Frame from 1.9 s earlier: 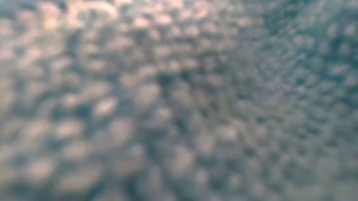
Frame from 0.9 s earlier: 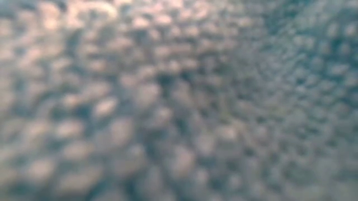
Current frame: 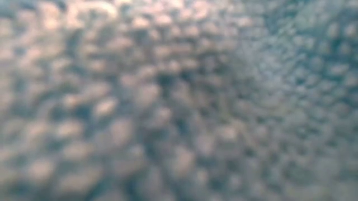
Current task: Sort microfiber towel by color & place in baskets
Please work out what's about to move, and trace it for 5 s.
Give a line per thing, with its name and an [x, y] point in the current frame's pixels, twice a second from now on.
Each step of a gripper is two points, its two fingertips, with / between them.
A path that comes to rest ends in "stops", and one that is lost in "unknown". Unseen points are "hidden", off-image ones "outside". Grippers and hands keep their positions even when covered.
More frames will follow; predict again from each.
robot's left gripper: [177, 10]/[180, 1] [172, 1]/outside [170, 12]/[169, 2] [177, 27]/[177, 16] [188, 55]/[191, 48] [196, 96]/[202, 95] [193, 141]/[197, 145] [199, 147]/[199, 147] [204, 123]/[204, 123] [207, 51]/[207, 51] [221, 15]/[221, 15]
robot's right gripper: [266, 52]/[266, 51] [276, 68]/[276, 68] [280, 82]/[280, 82] [283, 95]/[283, 95] [295, 123]/[295, 122] [294, 131]/[293, 131] [295, 118]/[294, 117] [279, 81]/[280, 82] [272, 51]/[270, 58] [264, 23]/[257, 36] outside/[239, 13]

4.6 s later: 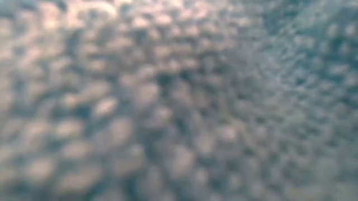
robot's left gripper: [208, 42]/[209, 42] [223, 13]/[223, 13] outside outside outside [221, 4]/[226, 1] [199, 33]/[201, 31] [196, 28]/[197, 24] [196, 29]/[197, 24] [194, 31]/[195, 26] [194, 31]/[194, 26]
robot's right gripper: [263, 19]/[255, 33] outside/[236, 12] [235, 11]/[224, 22] [228, 5]/[218, 17] [224, 11]/[222, 13] [262, 39]/[262, 39] [298, 76]/[298, 76] [295, 115]/[294, 115] [299, 144]/[298, 143] [299, 133]/[292, 131] [302, 104]/[293, 107]

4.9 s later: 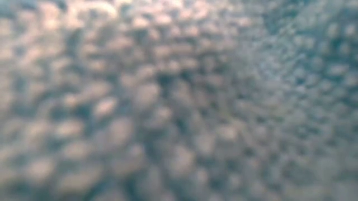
blue microfiber towel: [179, 100] [179, 100] [179, 100] [179, 100] [179, 100] [179, 100] [179, 100] [179, 100] [181, 104] [221, 114] [255, 90]
robot's left gripper: [194, 31]/[194, 26] [194, 31]/[195, 26] [194, 31]/[195, 25] [201, 29]/[202, 20] [204, 29]/[203, 16] [224, 33]/[216, 12] outside [283, 34]/[274, 3] [291, 141]/[279, 174] [256, 176]/[253, 183] [234, 68]/[234, 68]
robot's right gripper: [302, 110]/[293, 112] [298, 89]/[290, 93] [298, 108]/[297, 108] [305, 134]/[303, 134] [308, 123]/[299, 125] [303, 82]/[286, 92] [301, 49]/[279, 64] [329, 38]/[298, 57] outside/[335, 43] outside/[350, 36] outside/[321, 15]

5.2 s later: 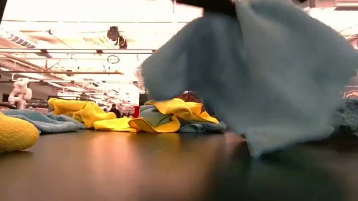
blue microfiber towel: [260, 70] [251, 49] [241, 28] [243, 27] [257, 30] [268, 26] [270, 17] [284, 20] [310, 33] [326, 50] [336, 69]
robot's left gripper: [238, 9]/[238, 9] outside outside outside outside [222, 8]/[226, 13] [217, 17]/[220, 20] [218, 19]/[221, 20] [219, 19]/[221, 20] [219, 19]/[221, 19] [221, 20]/[223, 17]
robot's right gripper: outside/[294, 0] outside/[247, 4] outside/[226, 10] [239, 9]/[238, 9] outside outside outside outside outside [341, 33]/[341, 33] [357, 48]/[356, 48]

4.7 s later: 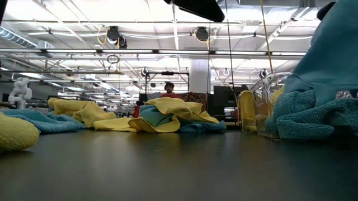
blue microfiber towel: [330, 59] [340, 75] [339, 85] [337, 95] [336, 105] [336, 106] [336, 106] [337, 102] [340, 92] [341, 89] [340, 95]
robot's left gripper: [220, 20]/[222, 19] [221, 19]/[223, 17] [221, 20]/[223, 17] [219, 23]/[221, 19] [221, 28]/[223, 25] [229, 26]/[229, 23] [228, 35]/[227, 31] [228, 38]/[235, 25] [224, 42]/[232, 28] [223, 45]/[231, 31] [221, 47]/[229, 35]
robot's right gripper: [347, 36]/[347, 36] outside outside outside outside outside outside outside outside outside [356, 55]/[354, 61]

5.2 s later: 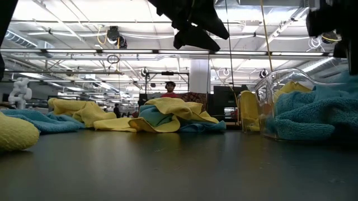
yellow microfiber towel: [175, 108] [175, 108] [175, 108] [175, 108] [175, 108] [175, 108] [173, 101] [169, 83] [174, 53] [187, 29] [197, 20]
robot's left gripper: [218, 50]/[226, 38] [218, 51]/[226, 39] [209, 41]/[216, 30] [162, 40]/[168, 37] [158, 75]/[161, 76] [164, 108]/[168, 109] [169, 95]/[169, 95] [168, 62]/[168, 62] [169, 31]/[169, 31] outside outside
robot's right gripper: outside outside outside [322, 39]/[318, 50] outside outside outside outside outside outside outside

